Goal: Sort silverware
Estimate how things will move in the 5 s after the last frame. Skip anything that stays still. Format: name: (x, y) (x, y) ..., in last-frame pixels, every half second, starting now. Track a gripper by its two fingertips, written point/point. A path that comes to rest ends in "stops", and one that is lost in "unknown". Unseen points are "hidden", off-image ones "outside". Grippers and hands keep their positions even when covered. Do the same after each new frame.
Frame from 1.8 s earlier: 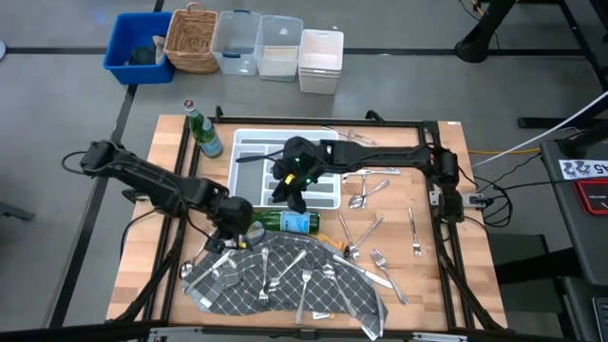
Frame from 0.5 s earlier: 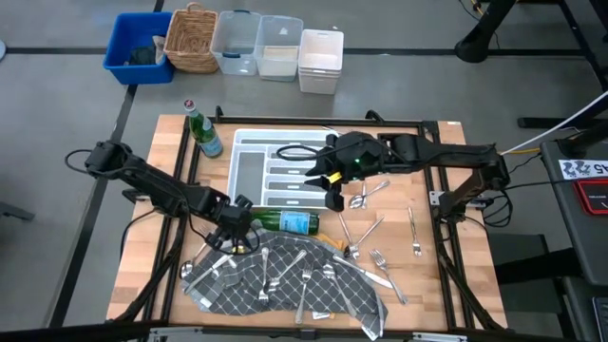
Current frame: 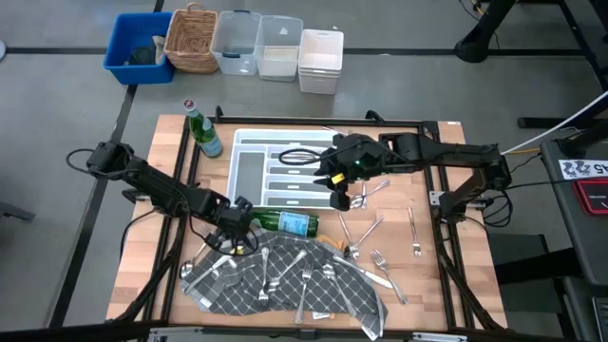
silver table knife: (241, 242) (241, 244) (249, 245) (260, 238) (283, 199) (299, 169) (303, 167) (300, 172) stops
robot's left gripper: (242, 227)/(239, 231) (238, 234)/(237, 236) (242, 237)/(241, 239) (260, 236)/(259, 239) (289, 194)/(289, 197) (299, 164)/(299, 167) (297, 168)/(297, 171) (297, 167)/(298, 174) (288, 161)/(289, 168) (258, 167)/(259, 174) (251, 168)/(252, 176)
robot's right gripper: (314, 182)/(315, 175) (316, 182)/(317, 176) (317, 183)/(317, 176) (341, 187)/(340, 180) (362, 186)/(362, 179) (372, 177)/(373, 170) (372, 175)/(374, 169) (367, 178)/(371, 173) (355, 195)/(359, 191) (343, 218)/(347, 214) (350, 226)/(355, 222)

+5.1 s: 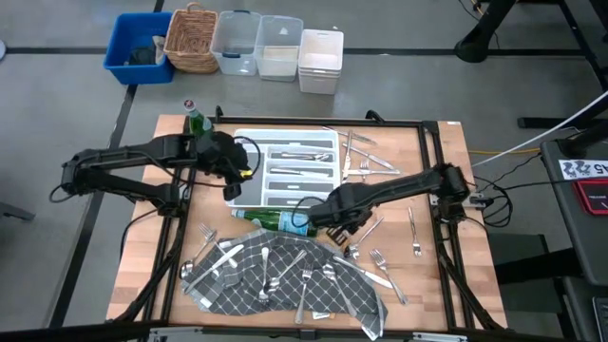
silver fork: (348, 236) (348, 236) (348, 236) (348, 236) (348, 236) (348, 236) (351, 236) (355, 236) (337, 197) (319, 158) (308, 171)
robot's right gripper: (355, 223)/(359, 219) (365, 192)/(370, 188) (367, 194)/(372, 193) (351, 222)/(354, 221) (342, 230)/(346, 229) (342, 235)/(347, 233) (347, 232)/(348, 231) (346, 229)/(346, 229) (330, 189)/(330, 189) (314, 159)/(314, 159) (305, 176)/(305, 176)

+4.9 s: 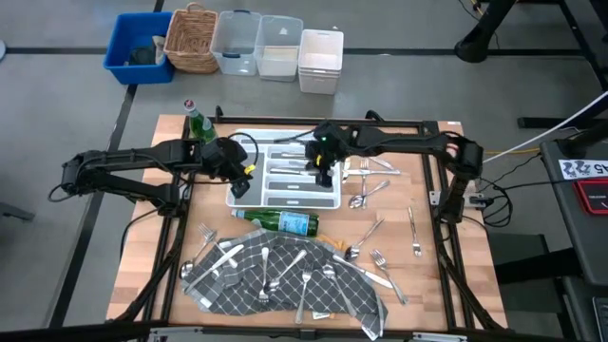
silver fork: (308, 168) (310, 181) stops
robot's left gripper: (248, 171)/(252, 176) (247, 169)/(252, 174) (242, 190)/(245, 195) (224, 223)/(227, 228) (211, 245)/(214, 251) (216, 254)/(218, 261) (220, 259)/(223, 266) (210, 267)/(214, 274) stops
robot's right gripper: (306, 170)/(306, 169) (305, 188)/(305, 187) (305, 186)/(305, 185) (306, 186)/(306, 180) (298, 180)/(298, 175) (279, 159)/(279, 153) (272, 153)/(272, 146) (273, 162)/(273, 155) (272, 165)/(272, 158) (269, 169)/(269, 162) (263, 158)/(262, 150)

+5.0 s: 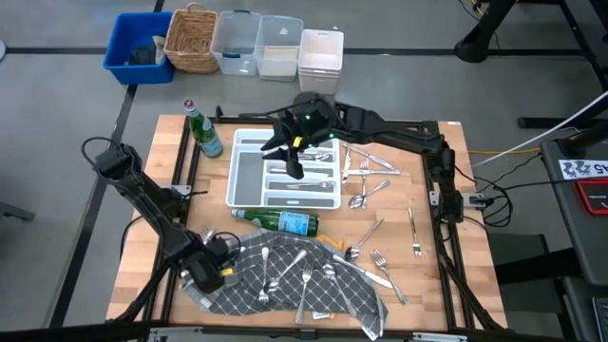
silver table knife: (216, 268) (224, 257) (257, 221) (272, 199) (280, 182) (289, 164) (296, 166) (299, 169) stops
robot's left gripper: (212, 269)/(213, 270) (220, 262)/(221, 264) (257, 227)/(257, 229) (290, 154)/(291, 156) (292, 148)/(293, 151) (292, 162)/(292, 165) (293, 166)/(294, 169) (294, 163)/(295, 169) (295, 157)/(297, 164) stops
robot's right gripper: (263, 158)/(262, 150) (274, 154)/(274, 146) (309, 128)/(310, 120) (350, 107)/(353, 101) (364, 92)/(368, 88) (364, 96)/(368, 92) (364, 96)/(368, 92) (366, 115)/(371, 111) (371, 155)/(374, 150) (373, 178)/(375, 173) (373, 175)/(375, 170)

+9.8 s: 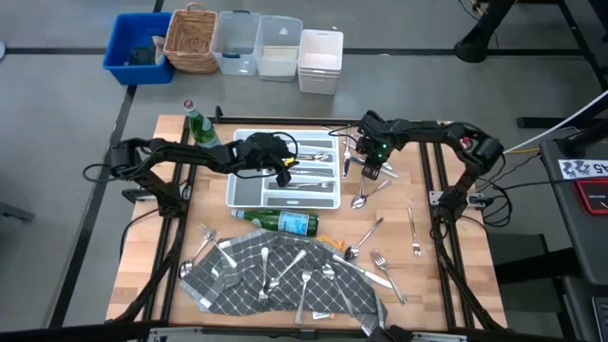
silver table knife: (372, 166) (369, 173) (366, 179) (368, 173) (361, 153) (332, 123) (311, 113) (302, 116) (299, 119) stops
robot's left gripper: (296, 156)/(299, 163) (296, 156)/(299, 162) (296, 156)/(299, 162) (296, 156)/(299, 162) (296, 157)/(299, 162) (303, 148)/(306, 151) (303, 136)/(307, 139) (302, 134)/(306, 137) (303, 135)/(305, 136) stops
robot's right gripper: (370, 172)/(371, 170) (365, 176)/(366, 174) (361, 179)/(362, 178) (367, 178)/(368, 176) (361, 159)/(362, 158) (329, 121)/(330, 120) (306, 111)/(308, 110) (299, 119)/(300, 118) (298, 119)/(299, 118) (298, 120)/(300, 118) (303, 131)/(307, 126)

